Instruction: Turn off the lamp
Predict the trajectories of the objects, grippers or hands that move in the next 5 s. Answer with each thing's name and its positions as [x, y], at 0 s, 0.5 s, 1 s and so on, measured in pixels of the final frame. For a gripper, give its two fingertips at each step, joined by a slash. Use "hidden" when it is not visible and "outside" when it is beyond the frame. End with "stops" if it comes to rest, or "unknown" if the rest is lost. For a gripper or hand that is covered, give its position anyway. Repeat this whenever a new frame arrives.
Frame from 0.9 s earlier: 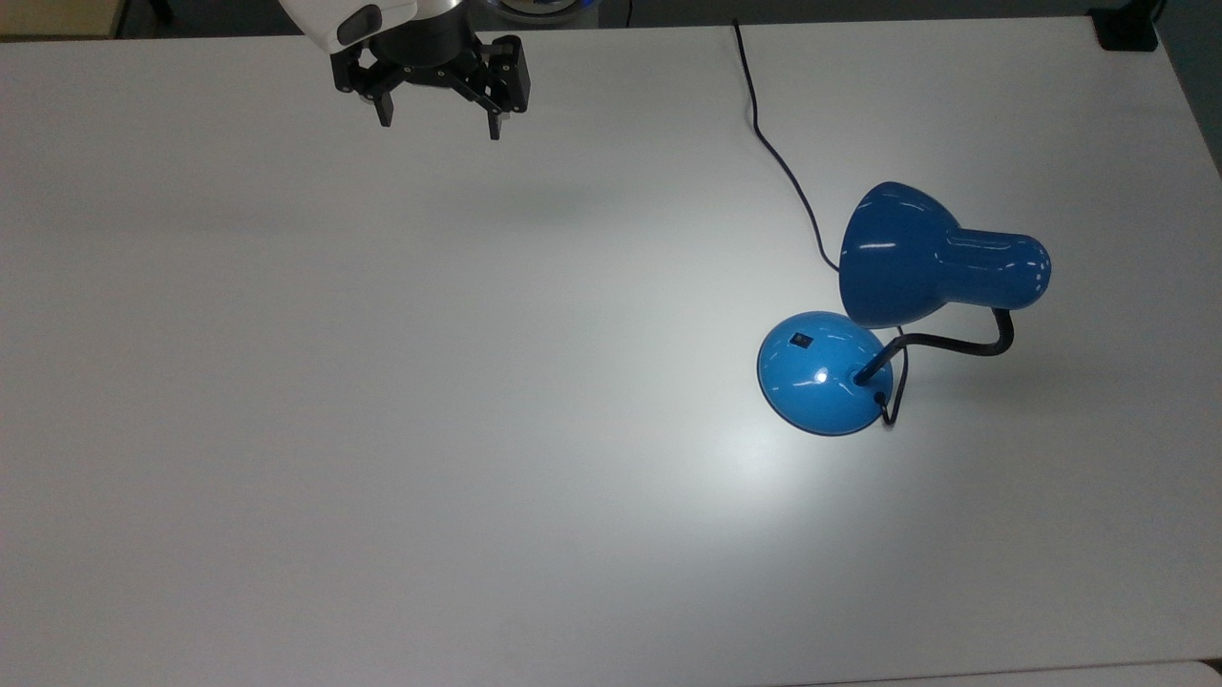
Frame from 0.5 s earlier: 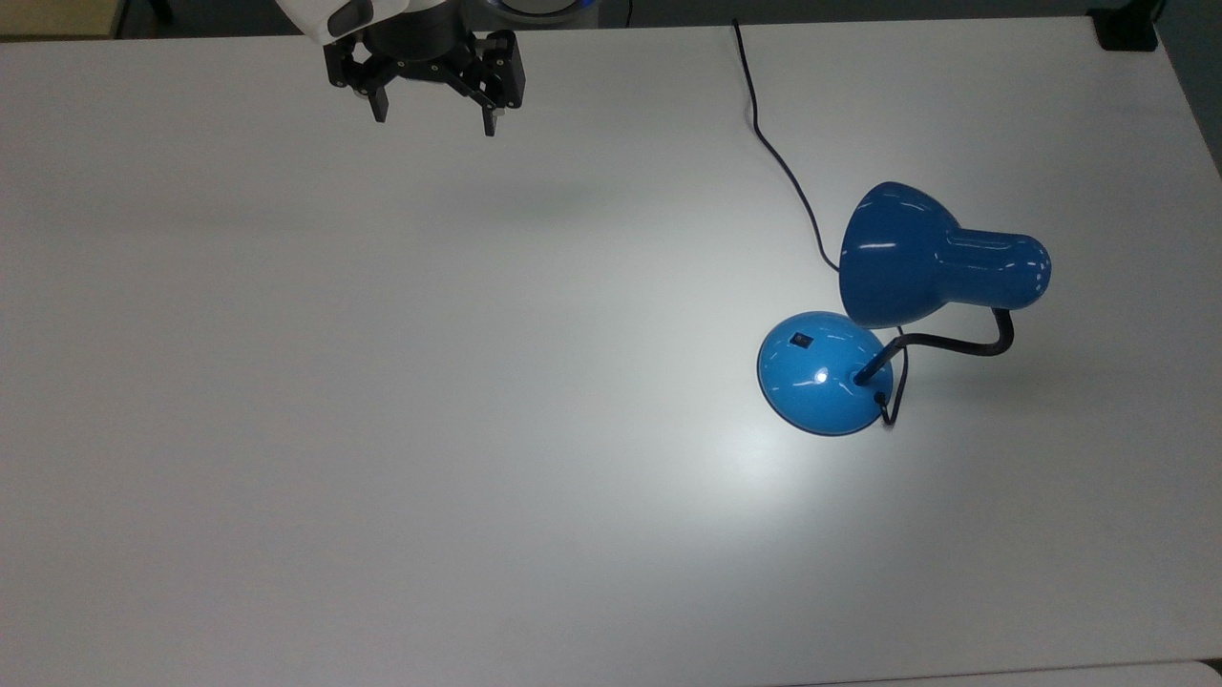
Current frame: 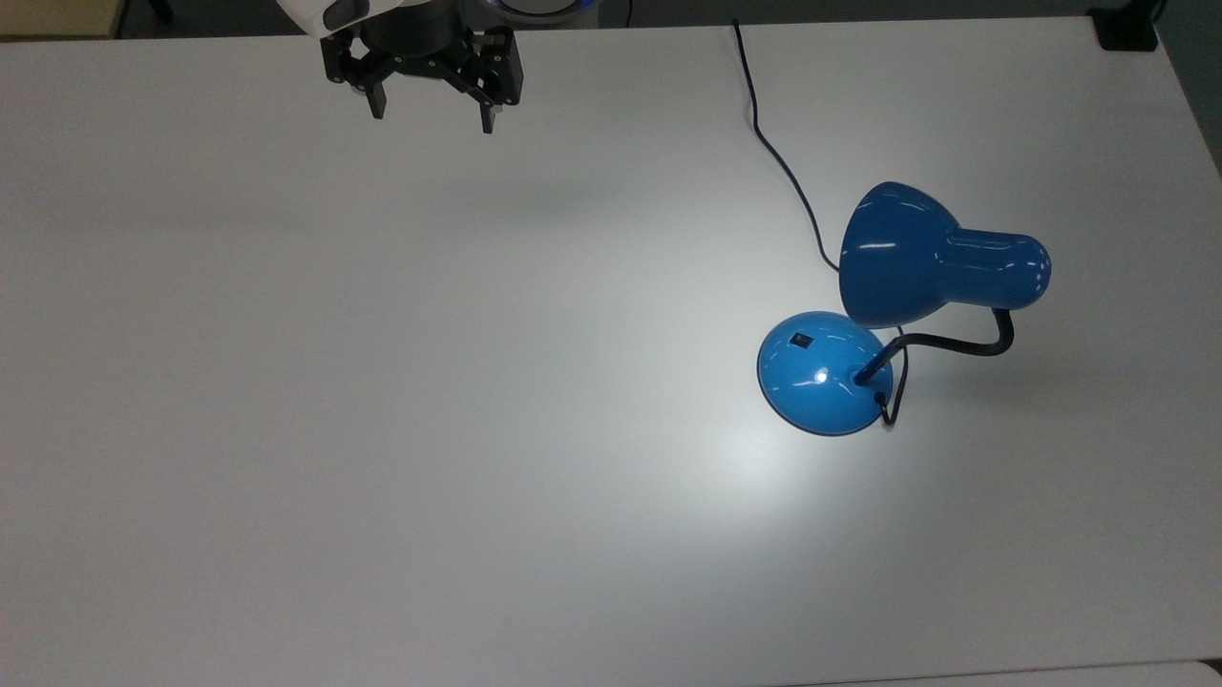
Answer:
gripper: [385, 110]/[483, 123] [378, 110]/[474, 123] [413, 123]/[434, 125] [452, 128]/[453, 128] [528, 147]/[529, 147] [660, 192]/[661, 192] [726, 274]/[727, 274] [763, 312]/[763, 312] [801, 334]/[802, 334] [811, 339]/[812, 340] [809, 344]/[810, 344]

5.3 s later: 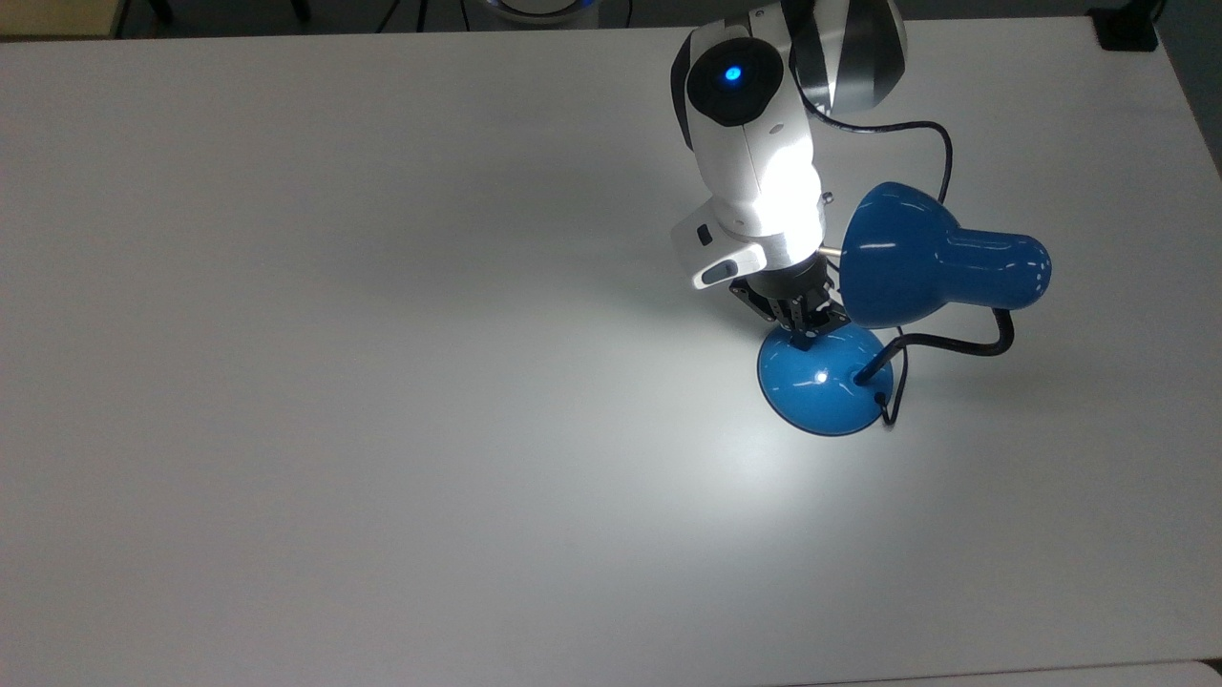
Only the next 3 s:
gripper: [809, 344]/[810, 344] [806, 345]/[807, 345] [783, 348]/[784, 349] [758, 351]/[759, 351] [749, 323]/[752, 324] [586, 223]/[641, 242] [484, 193]/[572, 216]

